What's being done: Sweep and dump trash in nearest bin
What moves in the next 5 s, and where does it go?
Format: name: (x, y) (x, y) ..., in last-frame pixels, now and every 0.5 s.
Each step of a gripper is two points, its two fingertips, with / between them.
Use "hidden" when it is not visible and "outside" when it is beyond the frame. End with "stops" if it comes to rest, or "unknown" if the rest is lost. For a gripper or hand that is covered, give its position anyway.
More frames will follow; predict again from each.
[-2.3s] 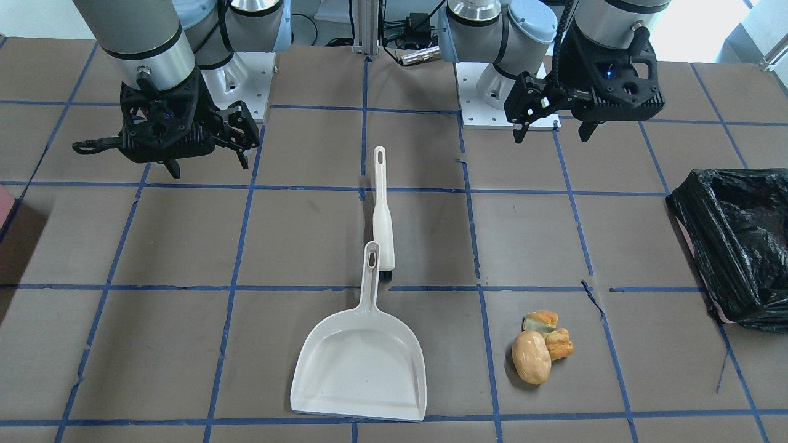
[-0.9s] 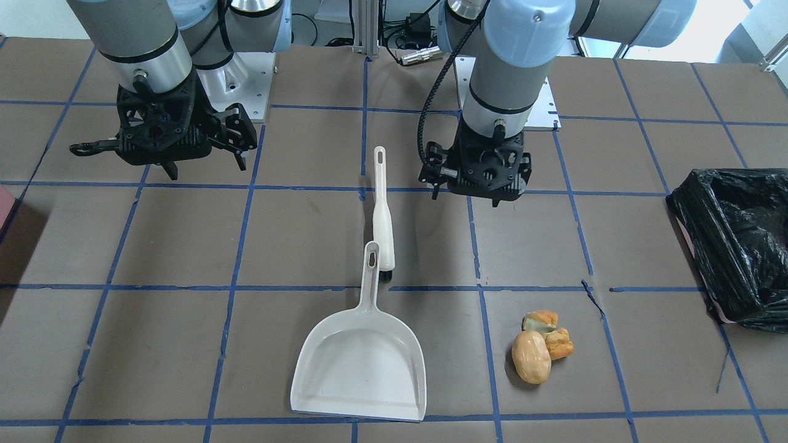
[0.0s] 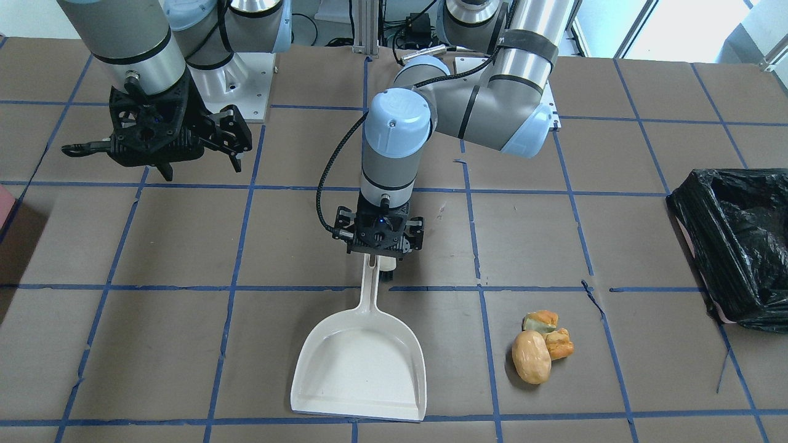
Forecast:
white dustpan: (361, 352) (361, 352) (361, 352) (361, 352) (361, 352) (361, 353) (359, 358) (358, 363) (365, 368) (424, 368) (487, 361)
robot's left gripper: (398, 255)/(352, 248) (390, 266)/(345, 260) (385, 272)/(346, 266) (385, 271)/(350, 267) (377, 272)/(357, 269) (376, 273)/(355, 270) (374, 274)/(356, 271) (372, 275)/(356, 273) (378, 284)/(362, 282) (440, 289)/(422, 286) (531, 266)/(513, 261)
robot's right gripper: (234, 167)/(170, 174) (238, 166)/(174, 173) (239, 165)/(175, 173) (239, 166)/(174, 173) (239, 165)/(175, 173) (246, 165)/(182, 173) (248, 166)/(184, 174) (248, 167)/(184, 174) (248, 167)/(185, 175) (249, 167)/(185, 174) (291, 170)/(232, 178)

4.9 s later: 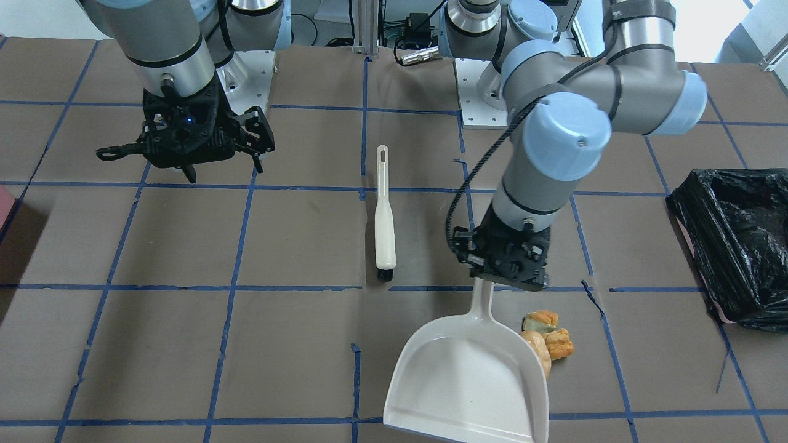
white dustpan: (469, 368) (543, 338) (610, 310) (619, 310) (625, 310) (621, 310) (616, 310) (610, 311) (604, 311) stops
white brush with black bristles: (384, 217) (385, 217) (385, 217) (386, 217) (387, 217) (388, 217) (391, 220) (394, 223) (397, 227) (402, 233) (420, 255)
robot's left gripper: (507, 272)/(489, 267) (607, 255)/(590, 246) (679, 251)/(665, 238) (703, 269)/(692, 255) (704, 284)/(694, 269) (697, 285)/(688, 271) (695, 292)/(686, 277) (687, 291)/(679, 277) (685, 291)/(677, 277) stops
robot's right gripper: (271, 170)/(210, 178) (354, 168)/(304, 173) (391, 163)/(348, 169) (397, 168)/(358, 174) (398, 165)/(361, 167) (401, 163)/(365, 164) (397, 164)/(370, 165) (391, 168)/(380, 168) (405, 170)/(392, 170) (421, 173)/(407, 170) (457, 198)/(443, 193)

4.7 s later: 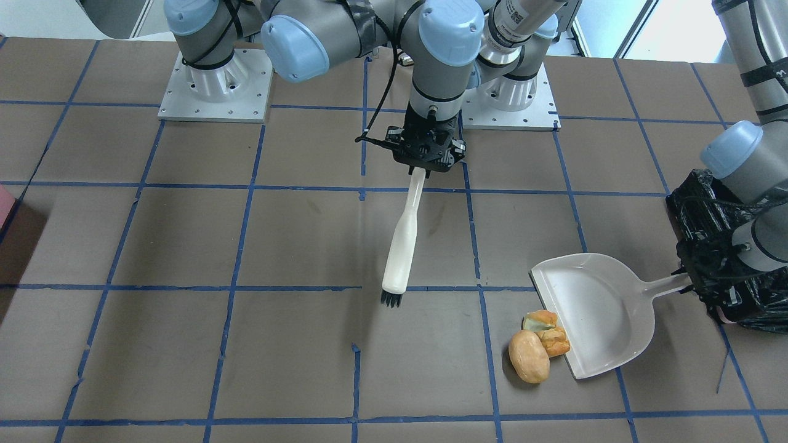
white dustpan: (601, 310) (601, 310) (601, 310) (601, 310) (601, 310) (601, 310) (601, 310) (597, 310) (593, 309) (602, 305) (646, 288)
white brush with black bristles: (404, 236) (436, 273) (467, 305) (497, 302) (526, 299) (555, 291) (580, 275) (517, 250) (454, 226) (399, 210) (370, 213)
oval brown bread roll: (528, 357) (528, 357) (530, 357) (550, 359) (570, 361) (585, 359) (592, 353) (592, 353) (591, 353) (610, 348) (676, 327)
small bread chunk: (539, 321) (539, 321) (540, 321) (548, 319) (555, 317) (560, 316) hidden hidden hidden (594, 293) (635, 275)
small bread chunk: (554, 341) (554, 341) (556, 340) (572, 334) (588, 328) (607, 325) (627, 327) (622, 325) (617, 323) (625, 316) (669, 294)
robot's left gripper: (680, 290)/(672, 276) (680, 290)/(673, 276) (679, 290)/(672, 276) (680, 290)/(672, 275) (681, 290)/(674, 275) (682, 290)/(674, 275) (681, 289)/(674, 274) (667, 287)/(660, 273) (662, 289)/(654, 275) (665, 281)/(656, 267) (690, 260)/(678, 246)
robot's right gripper: (437, 186)/(423, 182) (475, 214)/(461, 209) (487, 246)/(473, 242) (483, 258)/(470, 255) (496, 251)/(484, 251) (523, 233)/(511, 237) (537, 215)/(527, 220) (535, 168)/(524, 173) (458, 153)/(445, 157) (380, 145)/(367, 146) (371, 153)/(358, 153)

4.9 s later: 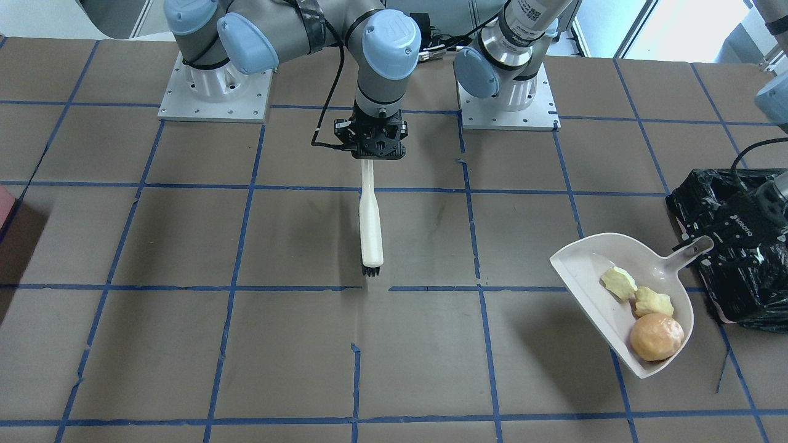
white dustpan: (629, 297) (700, 259) (732, 227) (760, 195) (783, 171) (781, 175) (781, 181) (781, 186) (781, 196) (759, 239) (721, 278)
oval brown bread roll: (656, 336) (739, 297) hidden hidden hidden hidden hidden (754, 277) (754, 277) hidden hidden
small bread chunk: (619, 283) (685, 248) (722, 217) (756, 187) (783, 163) (782, 166) hidden hidden hidden hidden hidden
small bread chunk: (653, 304) (724, 263) hidden hidden hidden hidden hidden (746, 244) (749, 242) hidden hidden
robot's left gripper: (681, 265)/(671, 251) (734, 225)/(721, 212) (786, 176)/(771, 166) outside outside outside outside outside outside outside outside
robot's right gripper: (371, 153)/(358, 152) (376, 156)/(364, 155) (376, 161)/(364, 160) (386, 162)/(353, 161) (387, 169)/(343, 168) (335, 169)/(279, 175) (285, 157)/(223, 161) (269, 151)/(204, 153) (251, 155)/(185, 155) (237, 160)/(171, 158) (236, 158)/(170, 157)

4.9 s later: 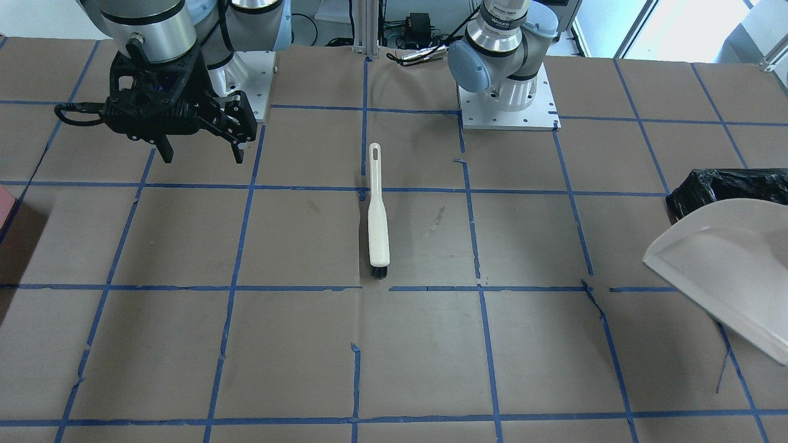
white dustpan: (742, 271) (652, 300) (561, 329) (495, 344) (434, 357) (374, 359) (363, 357) (361, 354) stops
robot's left gripper: outside (737, 234)/(718, 221) (627, 250)/(609, 239) (548, 259)/(530, 250) (461, 266)/(444, 260) (398, 273)/(382, 269) (384, 269)/(368, 266) (390, 269)/(362, 264) (446, 245)/(395, 242) (513, 187)/(458, 185) (564, 150)/(504, 145)

